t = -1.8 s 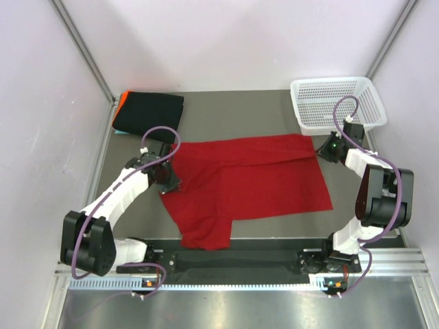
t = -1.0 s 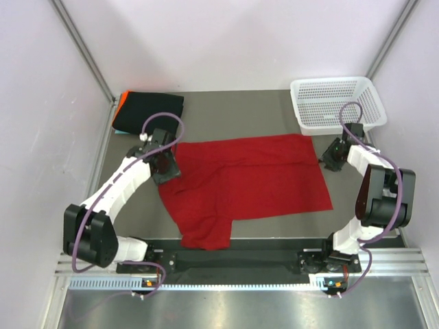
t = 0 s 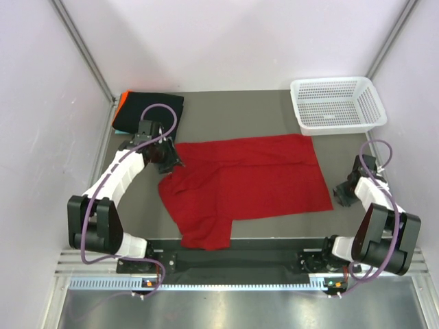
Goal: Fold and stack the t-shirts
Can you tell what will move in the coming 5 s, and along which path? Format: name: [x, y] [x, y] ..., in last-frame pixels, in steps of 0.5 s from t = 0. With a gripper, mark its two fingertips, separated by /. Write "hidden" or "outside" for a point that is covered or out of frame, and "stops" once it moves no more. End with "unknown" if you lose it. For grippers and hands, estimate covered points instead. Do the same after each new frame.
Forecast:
robot's left gripper: [175, 170]/[183, 165] [196, 188]/[204, 186] [213, 202]/[220, 201] [222, 211]/[227, 211] [208, 213]/[216, 212] [191, 167]/[198, 164] [175, 160]/[184, 155] [176, 160]/[184, 156] [178, 158]/[186, 155] [178, 161]/[184, 158] [177, 163]/[183, 160]
robot's right gripper: [338, 197]/[341, 202] [332, 197]/[336, 203] [327, 203]/[328, 206] [334, 209]/[334, 209] [339, 209]/[342, 212] [321, 155]/[324, 157] [316, 146]/[319, 148] [315, 148]/[319, 151] [317, 146]/[321, 148] [316, 148]/[317, 148] [316, 139]/[317, 139]

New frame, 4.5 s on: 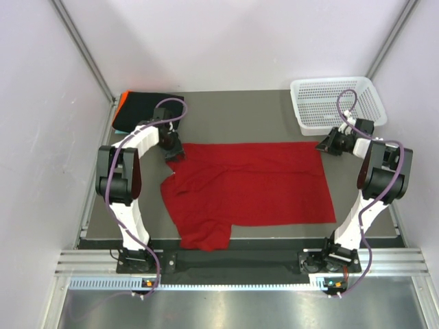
robot's left gripper: [178, 161]/[184, 158] [177, 163]/[183, 160] [177, 163]/[183, 160] [177, 163]/[183, 160] [177, 163]/[183, 160] [176, 162]/[183, 159] [171, 149]/[178, 146] [159, 159]/[165, 155] [164, 161]/[169, 158] [163, 149]/[163, 149] [155, 152]/[158, 151]
robot's right gripper: [316, 148]/[317, 148] [316, 138]/[317, 138] [314, 140]/[316, 142] [315, 141]/[316, 142] [317, 134]/[317, 134] [316, 134]/[318, 136] [322, 139]/[328, 144] [242, 162]/[249, 166] [231, 163]/[237, 167] [229, 163]/[235, 167] [220, 163]/[227, 167]

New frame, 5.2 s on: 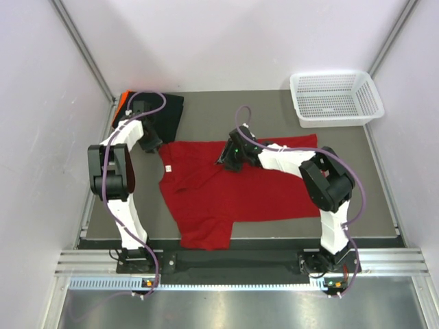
robot's left gripper: [155, 152]/[157, 151] [168, 153]/[168, 153] [168, 156]/[168, 156] [166, 155]/[166, 155] [163, 156]/[163, 156] [161, 155]/[161, 155] [164, 144]/[170, 140] [179, 151]/[185, 147] [174, 150]/[179, 147] [177, 149]/[177, 149] [172, 155]/[172, 155]
robot's right gripper: [216, 163]/[223, 168] [214, 169]/[220, 174] [214, 172]/[215, 172] [219, 167]/[219, 167] [225, 171]/[225, 171] [228, 174]/[228, 174] [224, 170]/[227, 172] [222, 170]/[227, 171] [222, 169]/[226, 171] [221, 168]/[226, 170] [217, 181]/[224, 183]

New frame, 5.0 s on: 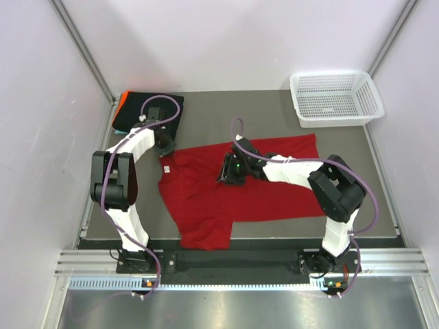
robot's left gripper: [172, 154]/[172, 154] [170, 160]/[170, 160] [165, 153]/[165, 153] [166, 158]/[166, 158] [161, 156]/[166, 154] [183, 189]/[187, 188] [186, 193]/[187, 192] [183, 193]/[185, 193] [185, 194]/[186, 194] [183, 191]/[183, 191] [177, 194]/[177, 194]
robot's right gripper: [217, 181]/[224, 183] [216, 182]/[218, 183] [216, 182]/[216, 182] [217, 187]/[219, 188] [231, 176]/[235, 178] [241, 175]/[246, 177] [242, 177]/[246, 179] [241, 176]/[246, 178] [241, 176]/[246, 178] [241, 176]/[246, 178] [227, 180]/[232, 181]

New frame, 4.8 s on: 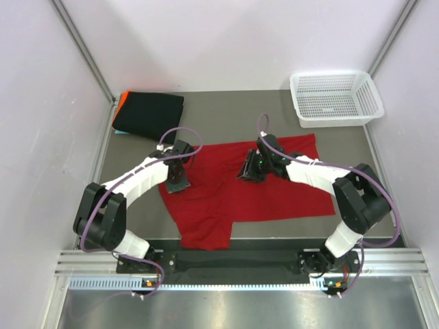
robot's left gripper: [179, 192]/[179, 192] [177, 191]/[177, 191] [175, 174]/[175, 174] [180, 170]/[180, 170] [180, 159]/[180, 159] [177, 157]/[177, 157] [178, 155]/[178, 155] [178, 153]/[178, 153] [179, 151]/[179, 151] stops
robot's right gripper: [238, 177]/[242, 179] [225, 186]/[229, 187] [224, 185]/[228, 186] [220, 184]/[223, 184] [219, 183]/[219, 183] [223, 188]/[223, 188] [228, 190]/[231, 190] [266, 165]/[268, 166] [303, 161]/[307, 164] [318, 163]/[321, 166] [333, 174]/[333, 174]

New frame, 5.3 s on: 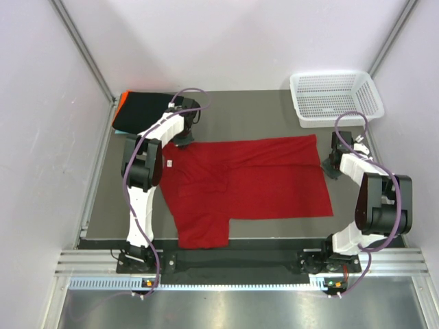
robot's left gripper: [182, 148]/[182, 148] [187, 137]/[187, 137] [191, 138]/[191, 138] [193, 142]/[193, 142] [200, 135]/[200, 135] [171, 161]/[180, 159] [171, 216]/[181, 212] [177, 221]/[184, 218] [185, 214]/[185, 214] [187, 210]/[187, 210] [185, 205]/[185, 205]
robot's right gripper: [327, 171]/[329, 174] [320, 166]/[323, 171] [317, 164]/[320, 169] [323, 166]/[323, 166] [324, 164]/[326, 168] [323, 152]/[333, 161] [311, 157]/[324, 168] [311, 162]/[325, 174] [324, 188]/[334, 202] [323, 209]/[327, 214] [326, 209]/[326, 209]

